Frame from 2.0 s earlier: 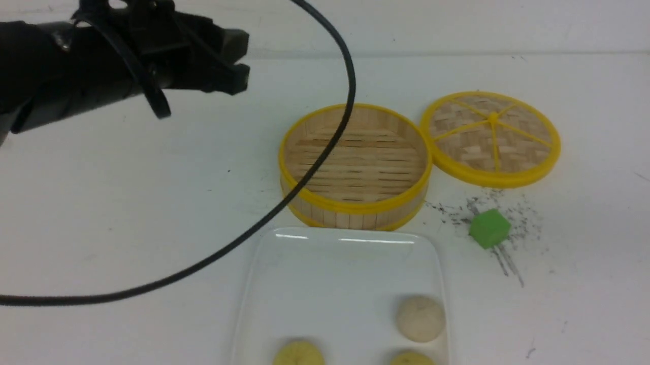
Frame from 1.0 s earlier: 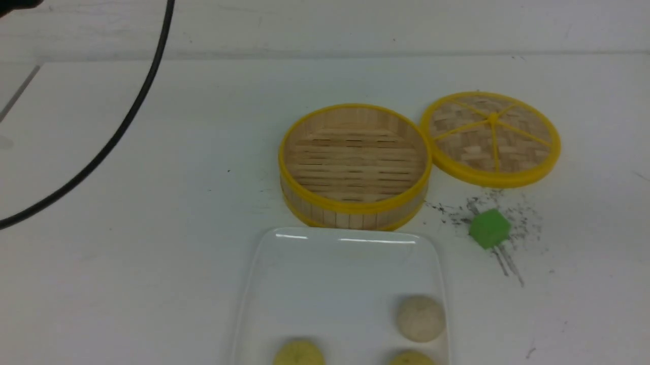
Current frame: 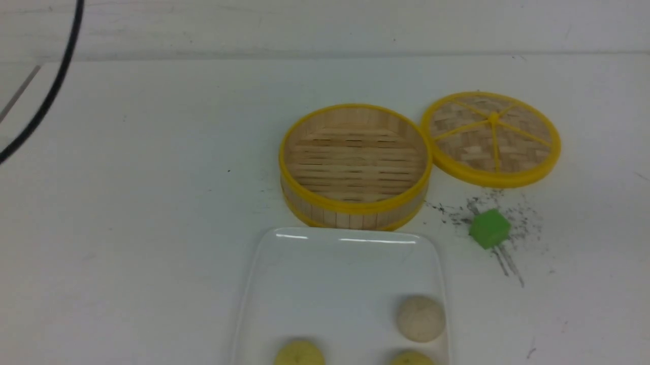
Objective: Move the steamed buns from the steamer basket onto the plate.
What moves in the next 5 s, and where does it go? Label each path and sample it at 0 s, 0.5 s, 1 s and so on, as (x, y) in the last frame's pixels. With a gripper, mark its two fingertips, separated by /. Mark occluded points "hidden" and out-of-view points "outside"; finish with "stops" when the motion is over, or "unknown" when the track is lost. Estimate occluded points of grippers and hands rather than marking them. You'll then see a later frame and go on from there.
robot's left gripper: outside outside outside outside outside outside (94, 199)/(113, 201) (55, 164)/(77, 168) (95, 182)/(117, 184) (64, 135)/(88, 137) outside

